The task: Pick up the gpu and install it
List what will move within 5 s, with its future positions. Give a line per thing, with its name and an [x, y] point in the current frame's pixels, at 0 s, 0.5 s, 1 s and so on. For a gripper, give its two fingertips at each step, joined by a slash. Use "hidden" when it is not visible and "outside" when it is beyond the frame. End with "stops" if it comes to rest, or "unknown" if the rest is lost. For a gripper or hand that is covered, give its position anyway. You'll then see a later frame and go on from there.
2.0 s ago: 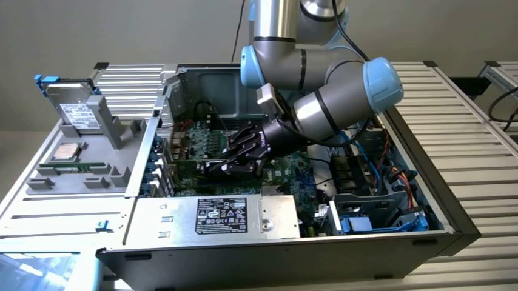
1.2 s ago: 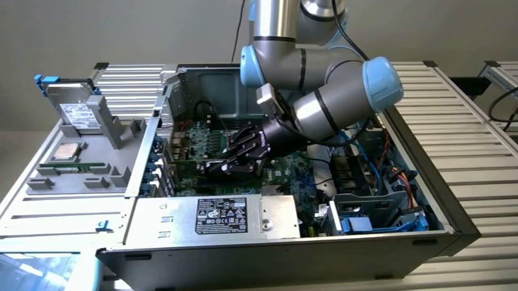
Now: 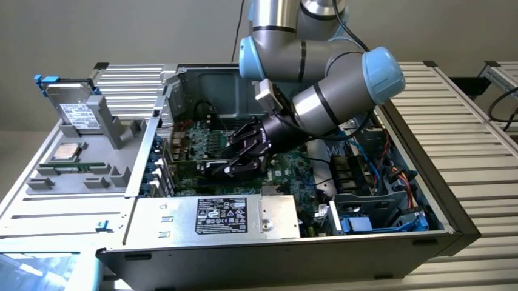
gripper: [221, 160]/[219, 176] [220, 152]/[218, 169] [219, 147]/[217, 163] [218, 143]/[217, 159] [220, 144]/[219, 160] [225, 146]/[224, 162] [226, 142]/[224, 157] [226, 141]/[224, 157] [226, 141]/[224, 157] [226, 141]/[224, 157] [230, 144]/[229, 159]

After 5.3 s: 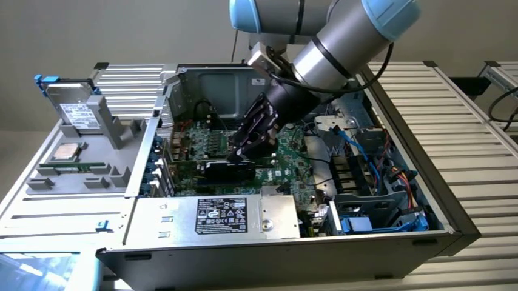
gripper: [234, 145]/[233, 161] [239, 143]/[238, 159] [241, 139]/[240, 154] [249, 140]/[248, 155] [256, 140]/[256, 155] [264, 140]/[263, 155] [271, 141]/[271, 155] [279, 141]/[279, 155] [287, 140]/[287, 154] [293, 137]/[294, 152] [292, 137]/[293, 151]

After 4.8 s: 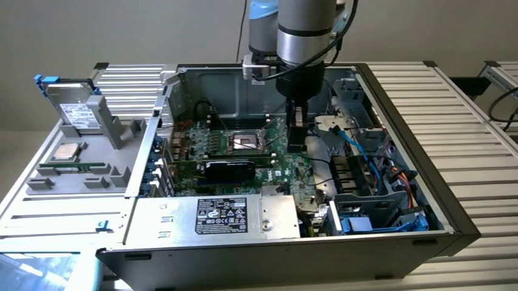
gripper: [293, 137]/[294, 151] [287, 136]/[288, 150] [277, 131]/[277, 145] [266, 130]/[265, 145] [254, 134]/[253, 141] [241, 138]/[241, 138] [230, 139]/[230, 139] [218, 140]/[217, 141] [214, 146]/[213, 147] [212, 150]/[212, 151] [212, 153]/[212, 154]

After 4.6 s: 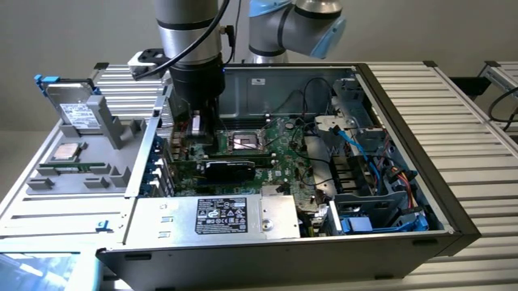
gripper: [212, 151]/[212, 152] [212, 155]/[212, 156] [212, 159]/[212, 159] [210, 159]/[210, 160] [208, 160]/[208, 161] stops

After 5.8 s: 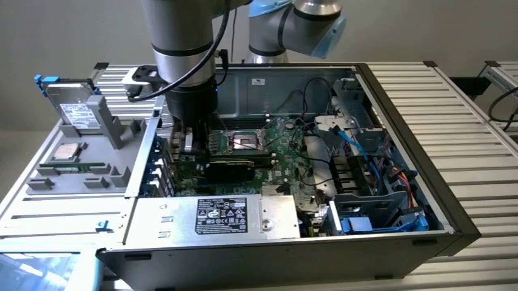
gripper: [204, 162]/[204, 162] [205, 162]/[205, 162] [205, 162]/[204, 163] [204, 162]/[203, 163] [204, 163]/[204, 164] [210, 158]/[210, 159] [221, 158]/[221, 159] [222, 161]/[222, 162] [223, 164]/[222, 164] [222, 160]/[222, 160] [220, 154]/[220, 154]

